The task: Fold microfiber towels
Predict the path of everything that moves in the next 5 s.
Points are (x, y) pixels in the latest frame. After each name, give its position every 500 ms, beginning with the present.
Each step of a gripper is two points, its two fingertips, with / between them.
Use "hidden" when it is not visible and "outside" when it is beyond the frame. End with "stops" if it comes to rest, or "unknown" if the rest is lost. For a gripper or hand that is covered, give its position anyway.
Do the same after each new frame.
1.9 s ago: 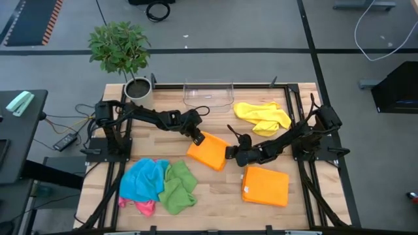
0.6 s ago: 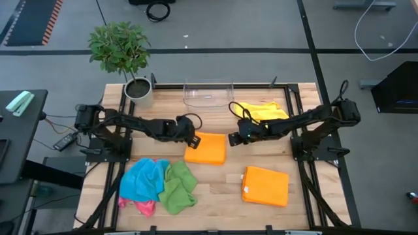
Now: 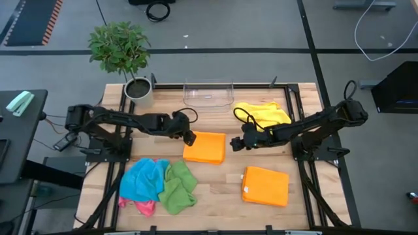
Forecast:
folded orange towel: (205, 148) (204, 148) (204, 148) (202, 147) (205, 148) (226, 167) (256, 186) (266, 187) stops
robot's left gripper: (185, 130)/(193, 136) (180, 134)/(188, 140) (181, 136)/(189, 139) (185, 139)/(192, 142) (190, 145)/(191, 145) (213, 156)/(214, 156) (247, 175)/(247, 175) (254, 176)/(254, 176) (252, 171)/(253, 171) (252, 170)/(253, 171) (249, 174)/(252, 177)
robot's right gripper: (230, 143)/(236, 142) (224, 142)/(231, 142) (217, 145)/(223, 145) (212, 144)/(217, 144) (213, 143)/(213, 143) (233, 163)/(234, 163) (264, 188)/(264, 188) (276, 184)/(276, 183) (276, 184)/(277, 184) (279, 188)/(283, 185) (282, 184)/(288, 181)

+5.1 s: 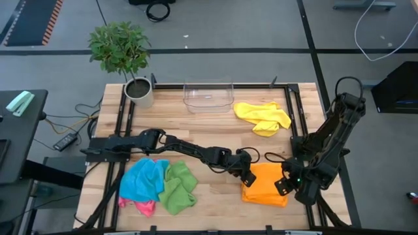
robot's left gripper: (249, 174)/(252, 177) (246, 172)/(250, 176) (246, 173)/(250, 178) (245, 176)/(249, 182) (245, 176)/(249, 182) (245, 176)/(249, 182) (245, 176)/(249, 182) (244, 179)/(248, 184) (242, 174)/(245, 181) (244, 184)/(245, 193) (252, 185)/(252, 189)
robot's right gripper: (281, 186)/(287, 183) (278, 179)/(284, 177) (281, 179)/(287, 177) (277, 185)/(283, 182) (280, 179)/(286, 177) (276, 181)/(281, 178) (281, 186)/(281, 186) (281, 189)/(282, 189) (280, 193)/(285, 191) (281, 194)/(288, 192) (280, 179)/(283, 177)

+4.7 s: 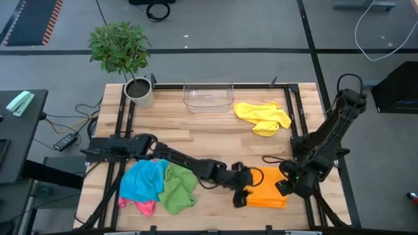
robot's left gripper: (252, 184)/(253, 193) (249, 192)/(249, 193) (244, 194)/(244, 195) (249, 196)/(250, 197) (247, 199)/(247, 199) (251, 195)/(250, 196) (240, 172)/(240, 172) (206, 165)/(206, 166) (191, 159)/(191, 160) (182, 148)/(182, 150) (185, 142)/(185, 144)
robot's right gripper: (284, 192)/(291, 189) (277, 176)/(277, 176) (279, 177)/(279, 177) (277, 185)/(277, 185) (281, 195)/(281, 194) (280, 200)/(280, 200) (282, 200)/(282, 200) (274, 179)/(274, 179) (262, 136)/(262, 136) (262, 123)/(266, 120) (259, 122)/(264, 117)

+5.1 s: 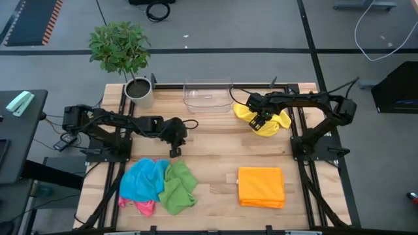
yellow towel: (263, 117) (252, 133) (238, 149) stops
robot's left gripper: (185, 143)/(185, 144) (194, 159)/(195, 160) (206, 169)/(207, 174) (213, 157)/(212, 165) (213, 155)/(210, 162) (210, 159)/(210, 160) (208, 162)/(208, 162) stops
robot's right gripper: (260, 121)/(264, 117) (250, 137)/(250, 137) (245, 159)/(245, 159) (242, 159)/(242, 159) (242, 159)/(242, 159) (242, 160)/(243, 159) (261, 153)/(262, 148) (262, 144)/(266, 141) (257, 143)/(262, 141) (260, 143)/(264, 142) (263, 144)/(264, 144)

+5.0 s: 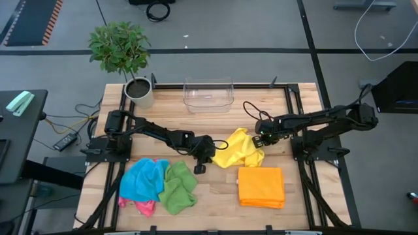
yellow towel: (238, 149) (238, 149) (230, 132) (222, 114) (206, 142) (206, 146) (207, 147) (208, 148) stops
robot's left gripper: (208, 164)/(208, 164) (209, 164)/(209, 164) (202, 150)/(202, 150) (180, 120)/(180, 121) (172, 157)/(172, 157) (180, 140)/(180, 141) (174, 109)/(174, 109) (176, 161)/(176, 161) (179, 158)/(180, 160) (174, 135)/(176, 141) (179, 128)/(182, 131)
robot's right gripper: (263, 144)/(264, 144) (257, 141)/(257, 141) (254, 118)/(254, 118) (250, 87)/(250, 87) (241, 156)/(241, 156) (234, 154)/(234, 154) (244, 116)/(244, 116) (244, 168)/(244, 168) (239, 170)/(240, 170) (241, 156)/(244, 155) (240, 151)/(242, 150)

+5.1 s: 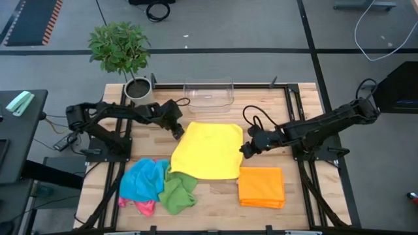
yellow towel: (208, 151) (208, 151) (206, 147) (203, 143) (205, 146) (200, 144) (199, 144) (199, 144) (193, 150) stops
green towel: (178, 187) (178, 187) (178, 187) (178, 187) (178, 187) (178, 187) (178, 187) (163, 191) stops
robot's left gripper: (180, 127)/(183, 131) (181, 132)/(181, 133) (178, 112)/(179, 113) (188, 122)/(191, 125) (177, 145)/(178, 146) (180, 130)/(180, 130) (185, 168)/(185, 169) (157, 184)/(157, 184) (163, 181)/(163, 182) (189, 184)/(189, 191) (192, 187)/(191, 197)
robot's right gripper: (240, 151)/(242, 149) (239, 143)/(241, 142) (240, 136)/(242, 134) (237, 128)/(238, 127) (239, 140)/(239, 140) (233, 159)/(233, 159) (229, 140)/(229, 140) (226, 145)/(226, 145) (212, 167)/(212, 167) (226, 152)/(226, 152) (234, 170)/(234, 163)

